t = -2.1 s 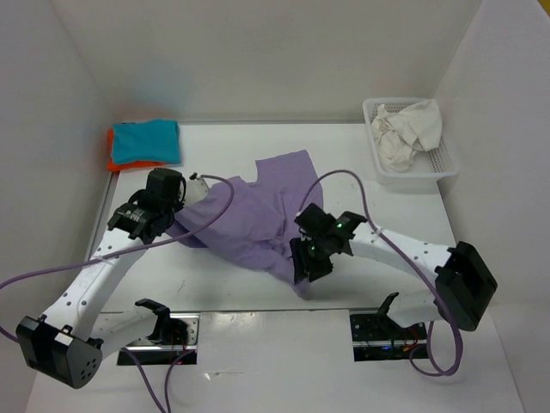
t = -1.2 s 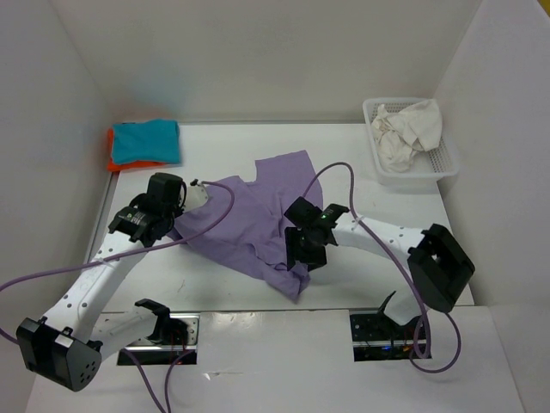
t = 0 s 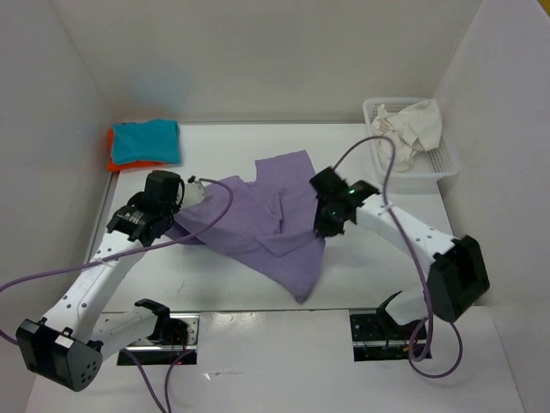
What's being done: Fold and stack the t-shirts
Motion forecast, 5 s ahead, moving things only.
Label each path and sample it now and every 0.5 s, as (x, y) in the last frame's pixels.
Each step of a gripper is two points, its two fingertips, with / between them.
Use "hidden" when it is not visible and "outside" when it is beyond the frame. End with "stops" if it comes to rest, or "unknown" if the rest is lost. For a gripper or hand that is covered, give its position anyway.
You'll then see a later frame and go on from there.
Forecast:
purple t-shirt: (259, 220) (240, 162) (258, 181) (272, 216) (270, 213) (268, 205) (266, 211) (265, 218) stops
left gripper: (172, 217)/(175, 219) (87, 133)/(92, 134) (80, 129)/(85, 132) (165, 156)/(168, 158) (185, 165)/(188, 167) (196, 166)/(199, 167) (199, 172)/(203, 174) (188, 190)/(209, 185) (178, 188)/(205, 174) (183, 187)/(207, 171) (187, 200)/(213, 184)
right gripper: (317, 234)/(321, 236) (410, 115)/(414, 112) (438, 116)/(443, 114) (342, 120)/(346, 120) (342, 122)/(346, 123) (347, 124)/(351, 125) (343, 152)/(348, 153) (338, 170)/(343, 171) (337, 174)/(342, 175) (337, 176)/(342, 177) (335, 180)/(340, 181)

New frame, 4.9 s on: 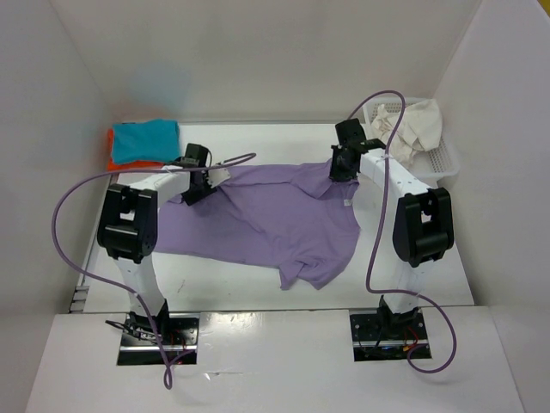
purple t-shirt: (265, 219) (265, 219) (265, 219) (265, 219) (265, 219) (262, 213) (259, 205) (260, 217) stops
left gripper: (188, 206)/(214, 190) (183, 177)/(208, 160) (179, 184)/(201, 166) (181, 188)/(201, 168) (183, 188)/(198, 173) (179, 164)/(188, 156) (173, 132)/(177, 131) (165, 168)/(168, 169) (162, 184)/(165, 185) (162, 194)/(178, 178) (160, 211)/(173, 198)
right gripper: (335, 180)/(340, 181) (334, 183)/(339, 184) (334, 184)/(339, 185) (334, 184)/(339, 185) (335, 185)/(340, 186) (344, 168)/(349, 170) (358, 144)/(362, 147) (350, 183)/(354, 186) (348, 201)/(352, 204) (342, 217)/(353, 221) (345, 227)/(354, 231)

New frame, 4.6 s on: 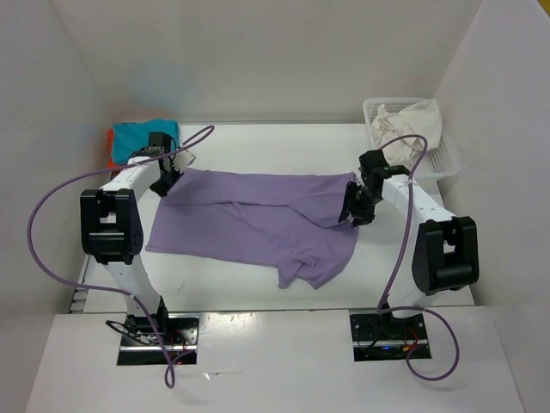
left gripper: (162, 196)/(181, 176) (159, 214)/(171, 203) (156, 231)/(161, 228) (157, 233)/(165, 224) (157, 236)/(173, 215) (158, 238)/(177, 210) (159, 240)/(178, 212) (158, 241)/(178, 213) (158, 243)/(177, 215) (157, 244)/(172, 222) (156, 242)/(164, 232)
right gripper: (339, 221)/(353, 226) (346, 229)/(354, 232) (352, 231)/(356, 233) (341, 221)/(349, 227) (316, 241)/(333, 252) (309, 253)/(321, 261) (315, 250)/(323, 254) (319, 240)/(335, 247) (322, 256)/(344, 261) (322, 270)/(339, 272) (322, 268)/(330, 269)

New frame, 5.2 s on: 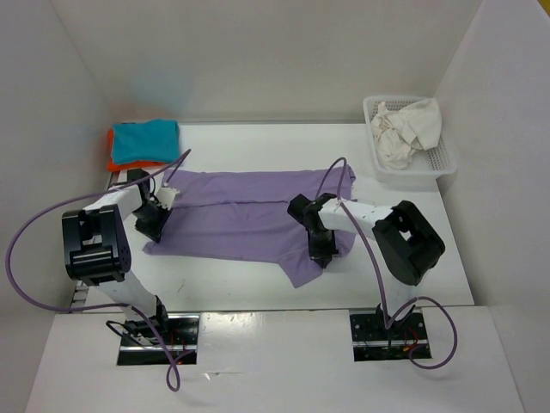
purple t-shirt: (257, 219) (257, 218) (256, 218) (249, 218) (242, 219) (242, 218) (242, 218) (247, 215) (253, 209) (252, 205) (250, 205)
left gripper: (156, 242)/(161, 237) (155, 241)/(160, 237) (154, 241)/(159, 236) (150, 243)/(164, 226) (147, 245)/(168, 216) (161, 264)/(169, 232) (166, 267)/(168, 249) (160, 249)/(161, 246) (150, 229)/(153, 226) (146, 218)/(150, 216) (146, 215)/(152, 208)
right gripper: (321, 266)/(327, 267) (323, 265)/(327, 265) (324, 263)/(328, 264) (326, 253)/(330, 254) (329, 243)/(332, 244) (323, 236)/(326, 237) (321, 232)/(324, 234) (325, 228)/(329, 229) (329, 214)/(333, 216) (328, 202)/(332, 203) (327, 202)/(332, 205)

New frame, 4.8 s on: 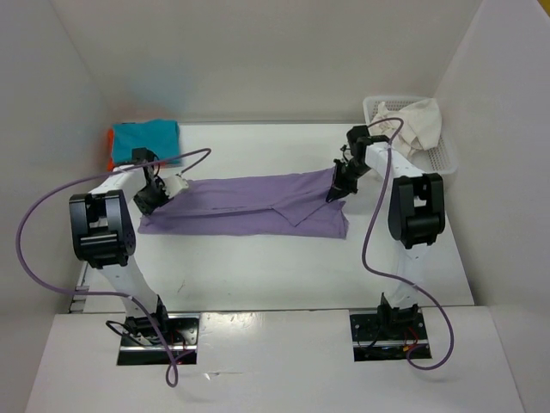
purple t-shirt: (250, 205) (250, 205) (250, 205) (250, 205) (251, 218) (252, 231) (252, 231) (252, 231) (251, 228) (251, 224) (251, 223)
left gripper: (145, 213)/(150, 211) (147, 216)/(155, 205) (149, 219)/(160, 198) (150, 222)/(165, 192) (150, 241)/(167, 210) (150, 258)/(168, 225) (150, 239)/(163, 207) (151, 221)/(158, 189) (151, 211)/(155, 179) (150, 206)/(153, 175) (165, 203)/(173, 175)
right gripper: (327, 200)/(330, 201) (327, 206)/(335, 212) (327, 213)/(341, 222) (327, 219)/(346, 233) (332, 233)/(351, 248) (336, 244)/(355, 259) (333, 221)/(349, 232) (329, 199)/(343, 206) (331, 190)/(344, 195) (334, 189)/(347, 194) (330, 201)/(341, 205)

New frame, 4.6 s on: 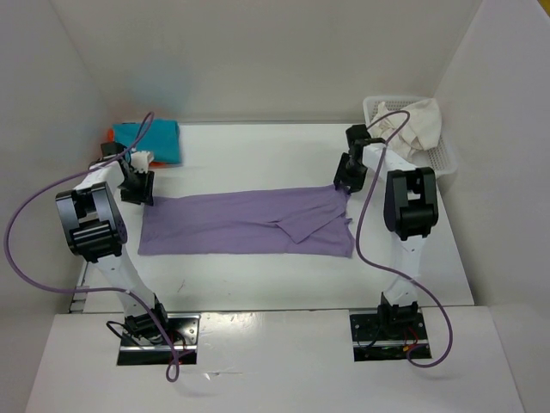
left gripper: (150, 205)/(153, 174) (168, 203)/(178, 175) (186, 201)/(203, 176) (204, 200)/(229, 177) (209, 210)/(237, 190) (222, 215)/(252, 200) (302, 254)/(310, 226) (298, 247)/(308, 231) (297, 244)/(301, 238) (297, 243)/(300, 239) (289, 236)/(292, 233)
right gripper: (335, 188)/(348, 194) (328, 204)/(339, 208) (322, 220)/(330, 223) (315, 236)/(320, 237) (311, 223)/(317, 224) (311, 212)/(318, 213) (343, 197)/(354, 203) (341, 200)/(352, 206) (343, 200)/(353, 205) (340, 203)/(352, 208) (341, 204)/(350, 208)

